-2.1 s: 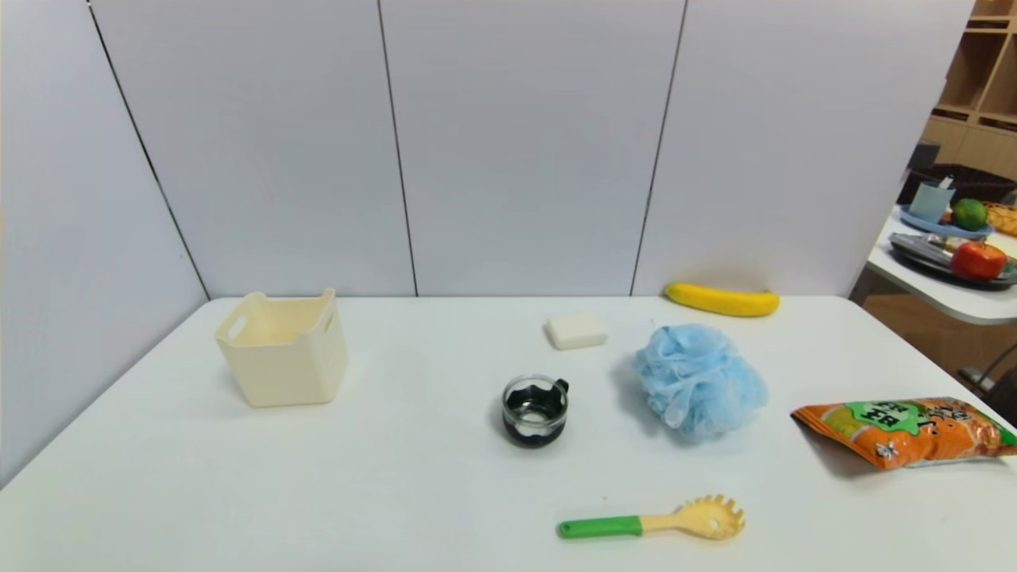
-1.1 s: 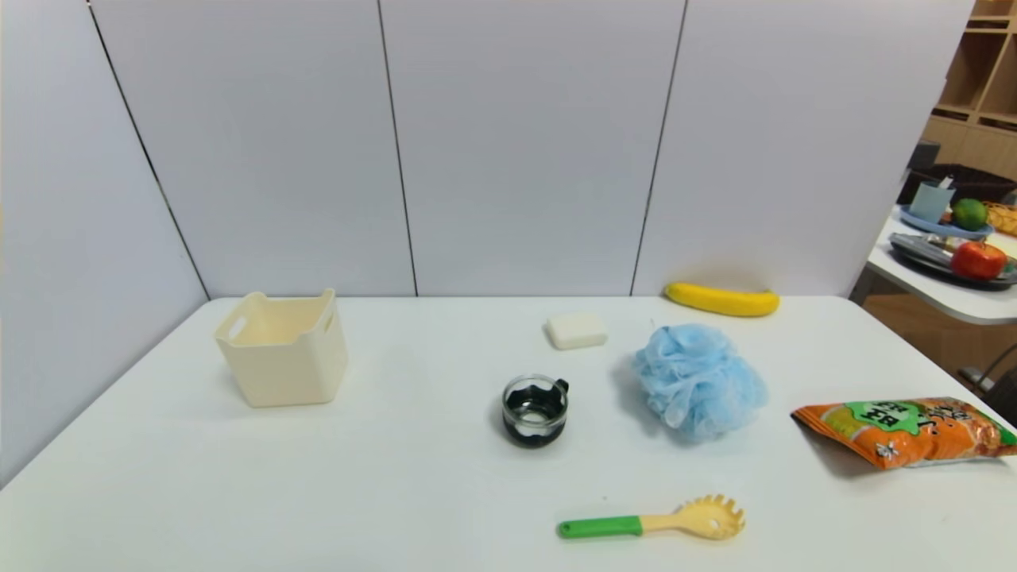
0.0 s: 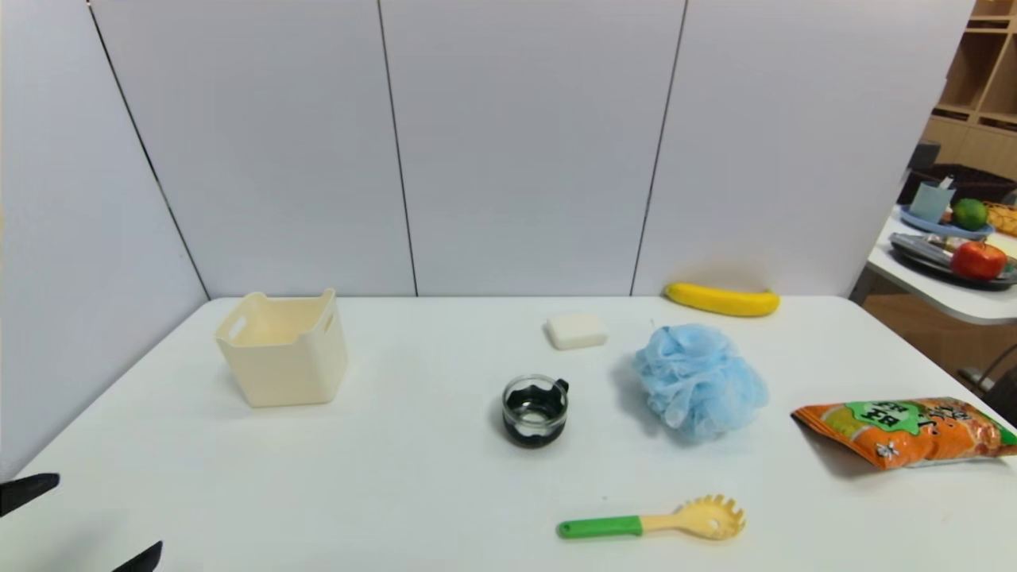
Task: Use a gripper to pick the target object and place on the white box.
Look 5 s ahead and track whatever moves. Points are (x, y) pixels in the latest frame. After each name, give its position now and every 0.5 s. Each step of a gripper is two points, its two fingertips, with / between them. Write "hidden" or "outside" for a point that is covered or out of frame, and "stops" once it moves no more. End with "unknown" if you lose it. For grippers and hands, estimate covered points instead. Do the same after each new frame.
blue mesh bath sponge: (699, 381) (699, 381) (699, 381) (699, 381) (699, 381) (699, 381) (703, 381) (706, 381) (709, 380) (709, 373) (706, 354)
robot's left gripper: (43, 470)/(141, 536) (235, 386)/(292, 468) (377, 353)/(421, 432) (473, 324)/(517, 397) (562, 314)/(607, 384) (640, 324)/(685, 392) (673, 317)/(716, 384) (678, 320)/(723, 383) (671, 346)/(713, 407) (677, 353)/(705, 395) (689, 359)/(698, 371)

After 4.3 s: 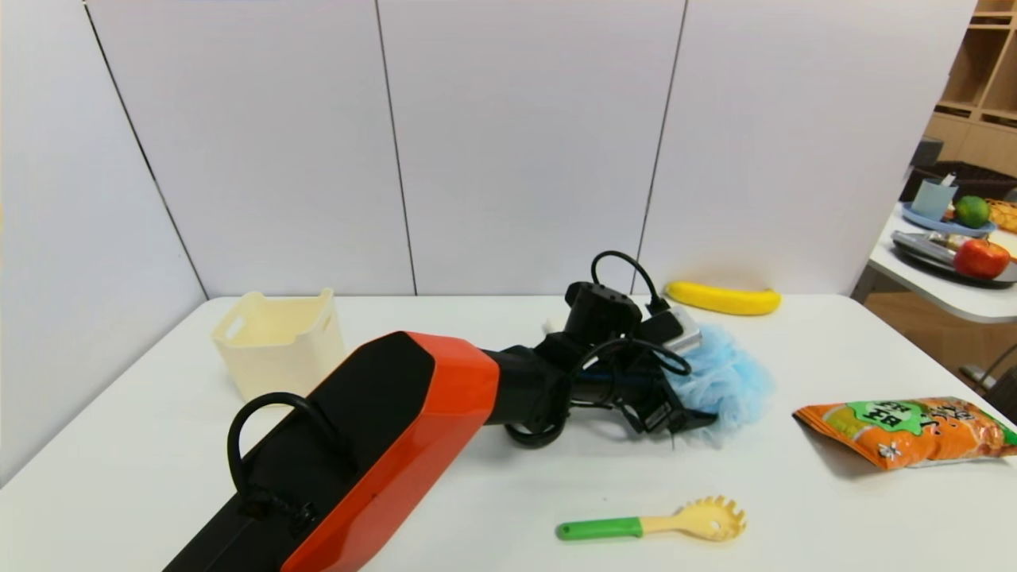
blue mesh bath sponge: (710, 380) (707, 361) (704, 341) (632, 294) (459, 213) (312, 198) (282, 240) (271, 274) (277, 286) (282, 296) (283, 295)
robot's left gripper: (672, 348)/(710, 404) (685, 360)/(698, 379) (688, 343)/(697, 355) (604, 293)/(611, 303) (435, 222)/(442, 230) (280, 209)/(289, 216) (240, 233)/(250, 239) (238, 286)/(247, 291) (251, 301)/(260, 305) (260, 307)/(268, 312) (253, 302)/(277, 317)

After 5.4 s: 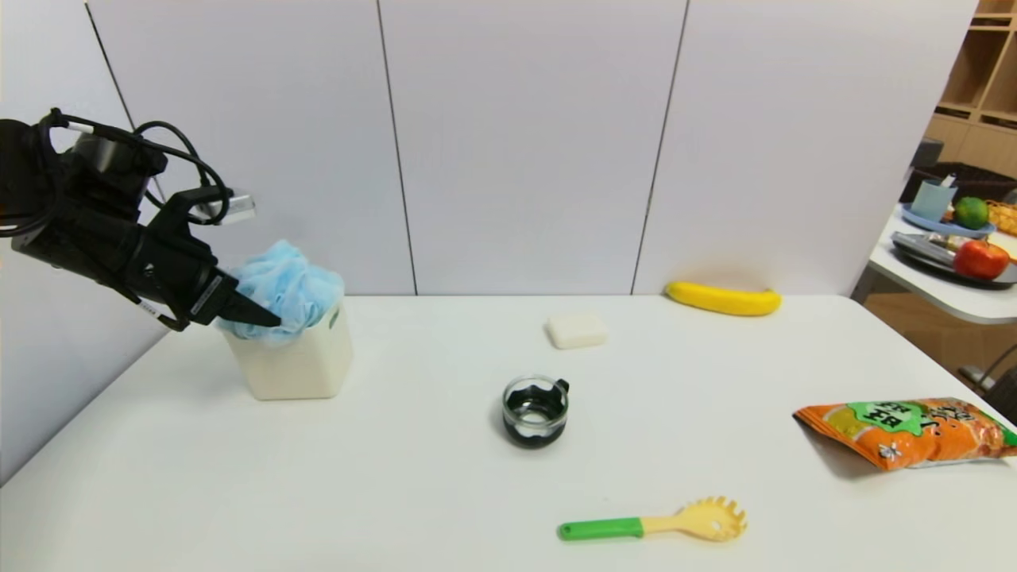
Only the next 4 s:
robot's left gripper: (240, 290)/(274, 312) (211, 270)/(254, 299) (143, 267)/(202, 309) (58, 347)/(141, 408) outside/(81, 570) outside outside outside outside

